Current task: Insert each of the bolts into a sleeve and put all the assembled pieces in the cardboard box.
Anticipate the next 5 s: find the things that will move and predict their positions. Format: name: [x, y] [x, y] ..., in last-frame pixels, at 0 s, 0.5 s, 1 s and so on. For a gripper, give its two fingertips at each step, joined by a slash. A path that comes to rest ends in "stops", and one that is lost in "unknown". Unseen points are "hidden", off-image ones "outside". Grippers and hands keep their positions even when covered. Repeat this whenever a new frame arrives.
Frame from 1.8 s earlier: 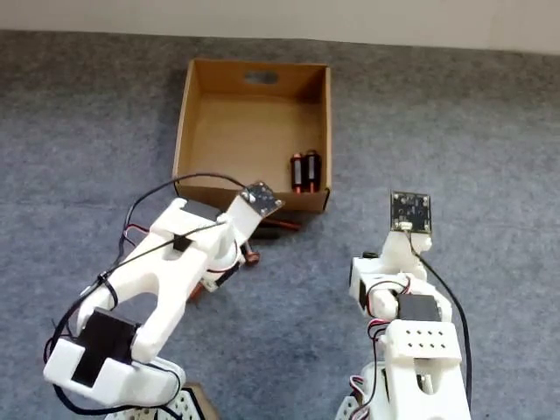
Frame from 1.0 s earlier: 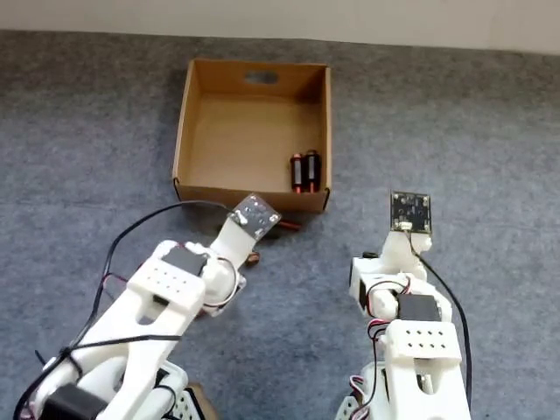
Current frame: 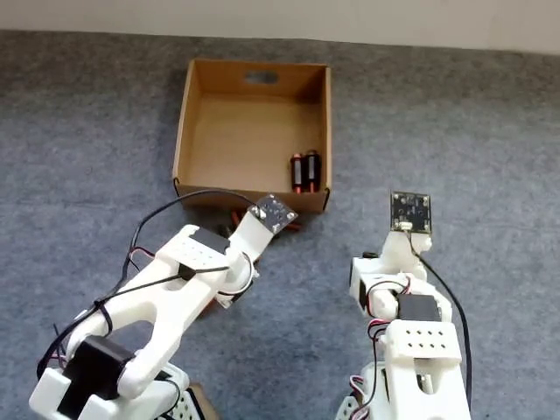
copper bolt: [220, 294] hidden [229, 176] [266, 119] [314, 111] [331, 116] [348, 121] [351, 123] [356, 136] [370, 144] [357, 138]
black sleeve: [370, 261] [372, 261] [360, 236] [346, 195] [346, 193] [346, 193] [346, 193] [346, 193] hidden hidden hidden
left gripper: [223, 281]/[232, 288] [218, 248]/[229, 254] [222, 173]/[239, 176] [258, 121]/[276, 123] [305, 112]/[325, 116] [323, 117]/[342, 121] [340, 122]/[359, 126] [344, 123]/[362, 127] [349, 136]/[367, 139] [363, 144]/[382, 149] [350, 139]/[369, 143]
right gripper: [361, 262]/[380, 261] [362, 263]/[382, 262] [347, 234]/[370, 234] [331, 191]/[357, 192] stops

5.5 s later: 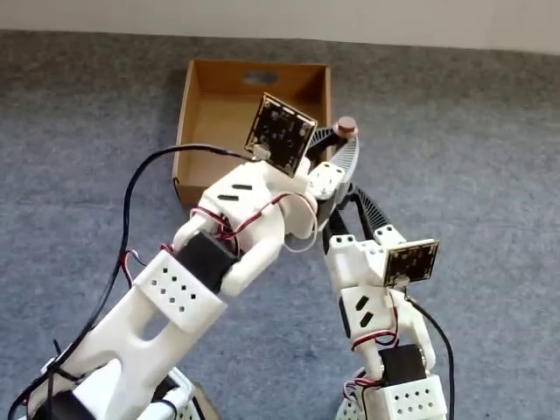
copper bolt: [345, 132] [353, 135] [361, 137] [358, 146] [351, 158] [347, 168] [343, 178] [343, 187] [343, 187] [351, 164] [309, 128]
black sleeve: [345, 193] hidden hidden hidden hidden hidden [341, 195] [340, 197] [340, 197] [348, 177] [309, 129]
left gripper: [338, 133]/[355, 137] [346, 135]/[364, 140] [354, 138]/[372, 142] [352, 147]/[368, 151] [344, 159]/[362, 162] [338, 168]/[356, 174] [333, 177]/[351, 186] [229, 178]/[264, 186] [182, 240]/[200, 244] [185, 249]/[200, 254] [185, 249]/[200, 254]
right gripper: [331, 190]/[354, 188] [331, 190]/[356, 189] [332, 190]/[357, 191] [332, 190]/[357, 191] [330, 191]/[355, 191] [329, 191]/[354, 190] [329, 191]/[353, 190] [329, 191]/[353, 191] [329, 191]/[353, 191] [337, 170]/[365, 167] [299, 132]/[320, 129]

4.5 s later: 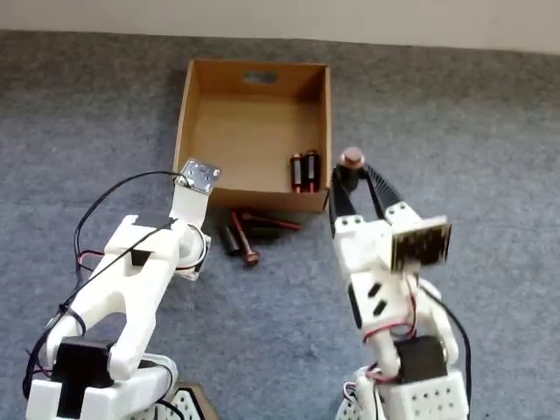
copper bolt: [351, 164] [309, 128] [279, 149] [275, 170] [273, 170] [279, 169] [282, 168] [278, 169] stops
black sleeve: [348, 177] [309, 129] [278, 145] hidden hidden [279, 162] [282, 159] [278, 163] [271, 167] stops
right gripper: [337, 170]/[365, 167] [299, 132]/[320, 129] [270, 149]/[289, 147] [266, 165]/[285, 163] [265, 164]/[284, 162] [268, 160]/[288, 158] [272, 154]/[292, 153] [268, 158]/[288, 156] [263, 163]/[283, 162] [266, 161]/[286, 159] [265, 155]/[286, 153]

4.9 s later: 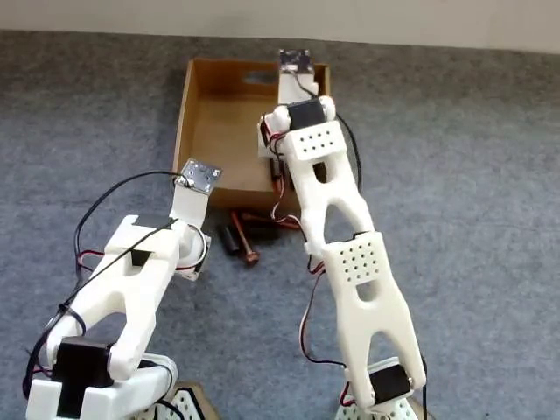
left gripper: [185, 249]/[200, 254] [185, 249]/[200, 254] [185, 249]/[200, 254] [185, 249]/[200, 254] [185, 249]/[200, 254] [185, 249]/[200, 254] [185, 249]/[200, 254] [185, 249]/[200, 254] [177, 249]/[192, 252] [141, 247]/[155, 243] [123, 247]/[136, 240]
right gripper: [266, 154]/[287, 152] [260, 160]/[282, 158] [253, 167]/[277, 165] [263, 162]/[287, 160] [278, 136]/[302, 135] [284, 124]/[309, 125] [287, 167]/[311, 166] [271, 257]/[289, 244] [263, 256]/[277, 239] [255, 249]/[270, 229] [251, 245]/[266, 225]

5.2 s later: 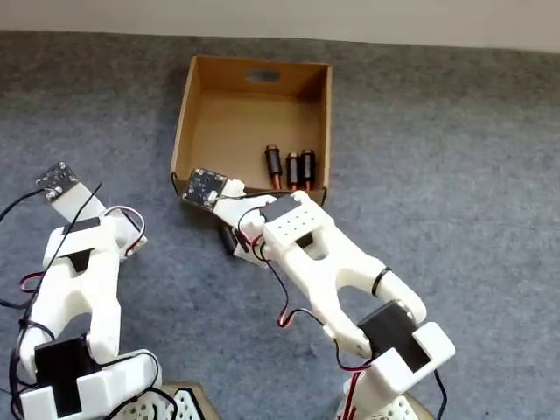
right gripper: [249, 243]/[264, 223] [255, 244]/[268, 225] [256, 244]/[268, 226] [257, 245]/[268, 227] [262, 251]/[274, 235] [271, 262]/[283, 246] [279, 273]/[292, 258] [280, 273]/[293, 259] [283, 275]/[296, 261] [313, 284]/[327, 272] [342, 283]/[359, 275]

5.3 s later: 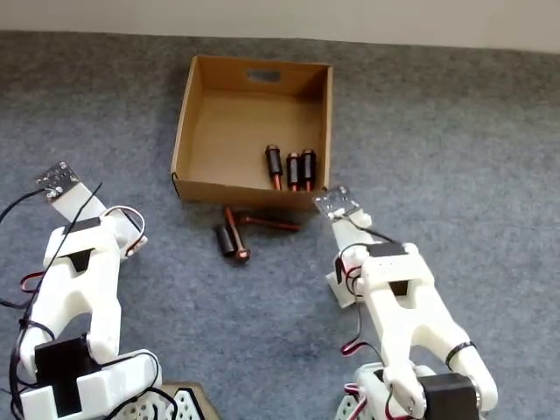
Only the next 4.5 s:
left gripper: [116, 248]/[128, 239] [116, 248]/[128, 239] [116, 248]/[128, 239] [127, 247]/[141, 240] [164, 244]/[181, 240] [213, 239]/[234, 238] [233, 235]/[254, 234] [240, 233]/[262, 231] stops
right gripper: [341, 279]/[359, 271] [342, 282]/[360, 274] [343, 281]/[361, 273] [342, 271]/[360, 265] [338, 266]/[358, 260] [333, 268]/[354, 263] stops

